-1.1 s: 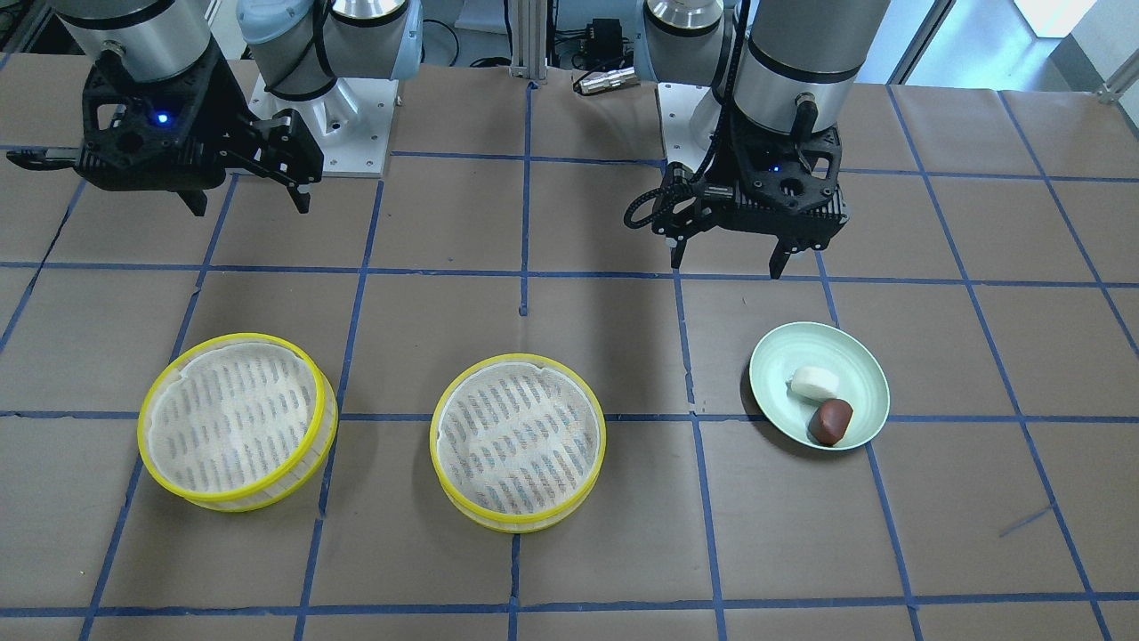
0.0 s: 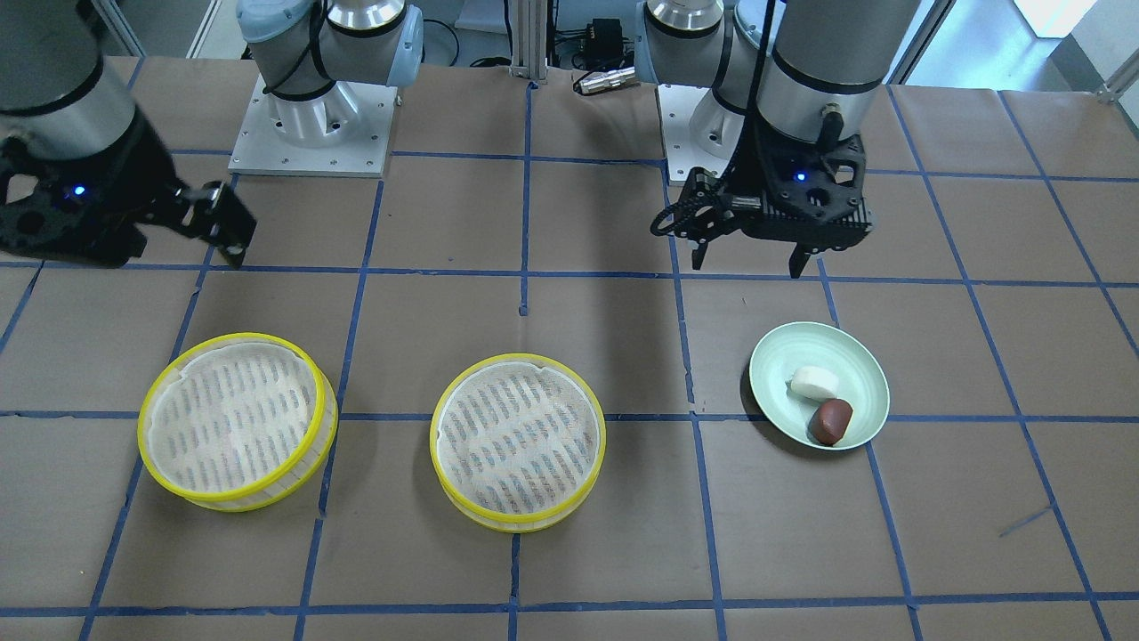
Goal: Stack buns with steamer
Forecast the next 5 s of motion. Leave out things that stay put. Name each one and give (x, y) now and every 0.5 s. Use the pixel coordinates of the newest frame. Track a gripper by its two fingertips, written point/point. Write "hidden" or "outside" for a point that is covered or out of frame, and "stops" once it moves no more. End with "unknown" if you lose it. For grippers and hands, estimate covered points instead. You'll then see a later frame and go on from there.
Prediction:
yellow-rimmed steamer tray: (237, 420) (237, 420) (234, 421) (231, 422) (220, 426) (197, 437) (223, 442) (268, 444) (355, 439) (486, 426) (514, 422)
white bun: (813, 381) (813, 381) hidden hidden hidden hidden hidden (527, 397) (527, 397) hidden hidden
brown bun: (831, 420) (831, 420) (831, 423) (831, 427) (818, 414) (784, 374) (775, 364) (777, 365) (778, 365) hidden hidden
robot's left gripper: (833, 280)/(749, 273) (888, 329)/(820, 315) (854, 375)/(800, 366) (831, 382)/(808, 380) (788, 387)/(782, 386) (622, 388)/(616, 389) (531, 400)/(510, 402) (634, 392)/(567, 389) (789, 396)/(723, 377) (816, 399)/(763, 374) (792, 388)/(770, 377)
robot's right gripper: (175, 334)/(86, 322) (118, 424)/(42, 417) (168, 424)/(102, 418) (168, 419)/(126, 417) (145, 419)/(137, 418) (119, 428)/(112, 428) (115, 432)/(107, 432) (160, 429)/(152, 428) (281, 416)/(274, 414) (418, 390)/(412, 387) (439, 389)/(432, 387)

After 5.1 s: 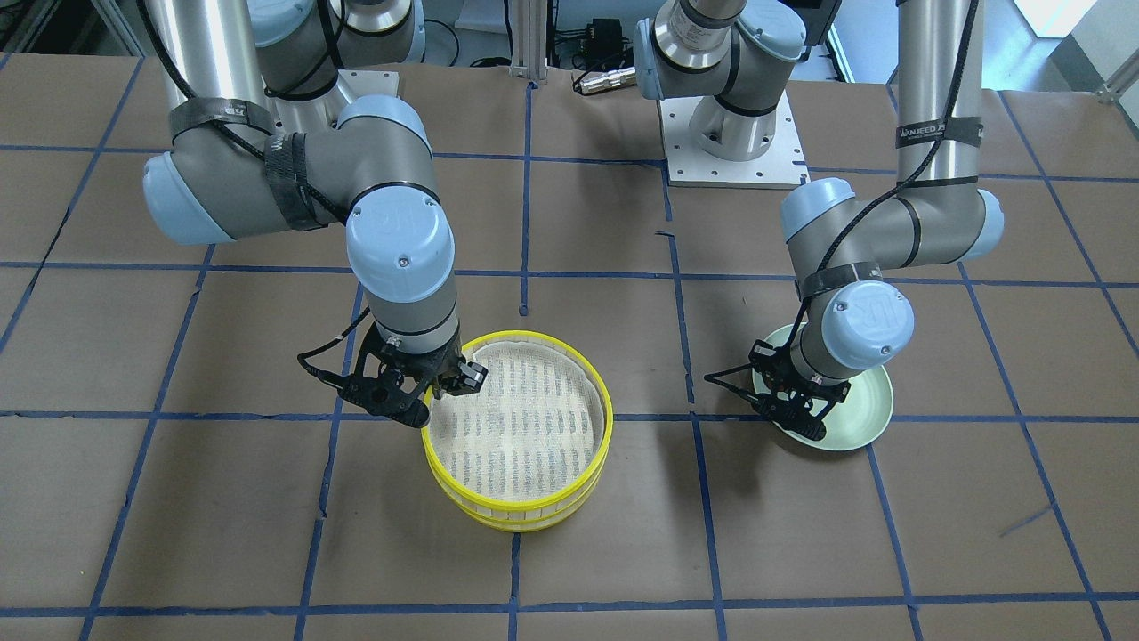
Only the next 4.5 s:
brown bun: hidden hidden (662, 369) (642, 380) (602, 402) (562, 424) (539, 436) stops
robot's left gripper: (787, 385)/(774, 379) (795, 391)/(789, 388) (720, 388)/(713, 386) (575, 396)/(567, 396) (573, 385)/(523, 384) (643, 351)/(569, 353) (755, 284)/(670, 289) (771, 261)/(684, 261) stops
robot's right gripper: (441, 389)/(435, 387) (447, 388)/(441, 386) (444, 385)/(438, 383) (441, 382)/(435, 379) (445, 381)/(434, 377) (461, 386)/(402, 364) (340, 320)/(260, 300) (320, 181)/(227, 171) stops

